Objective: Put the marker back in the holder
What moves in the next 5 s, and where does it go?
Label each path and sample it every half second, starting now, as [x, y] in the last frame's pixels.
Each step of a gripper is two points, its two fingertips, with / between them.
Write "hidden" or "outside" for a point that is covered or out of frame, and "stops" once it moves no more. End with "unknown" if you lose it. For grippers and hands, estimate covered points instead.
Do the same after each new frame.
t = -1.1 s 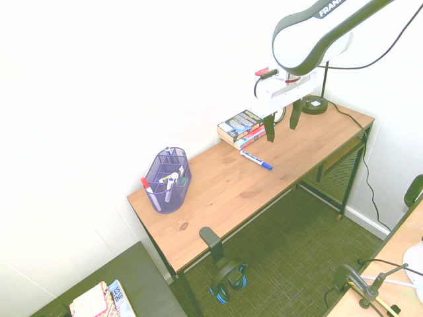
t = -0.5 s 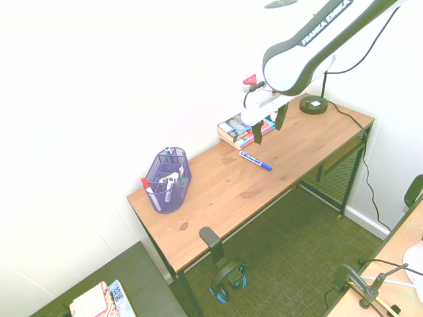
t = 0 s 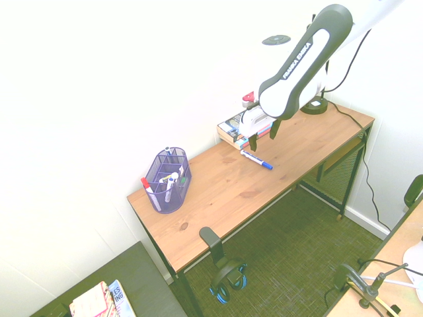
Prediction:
white marker with blue cap: [256, 160] [256, 160] [256, 160] [256, 160] [256, 161] [253, 158] [237, 146] [207, 145] [178, 143] [172, 146] [174, 152]
robot gripper: [254, 151]/[272, 139] [254, 160]/[272, 150] [255, 164]/[271, 155] [256, 167]/[270, 160] [258, 169]/[269, 163] [258, 166]/[263, 163] [242, 155]/[247, 153] [209, 147]/[215, 148] [177, 140]/[183, 143] [170, 141]/[175, 145] [171, 146]/[177, 149]

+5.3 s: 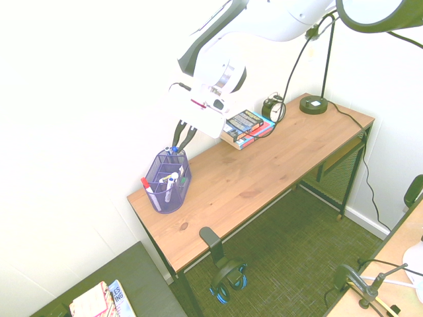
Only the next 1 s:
robot gripper: [172, 149]/[178, 152] [174, 144]/[181, 148] [174, 141]/[183, 145]

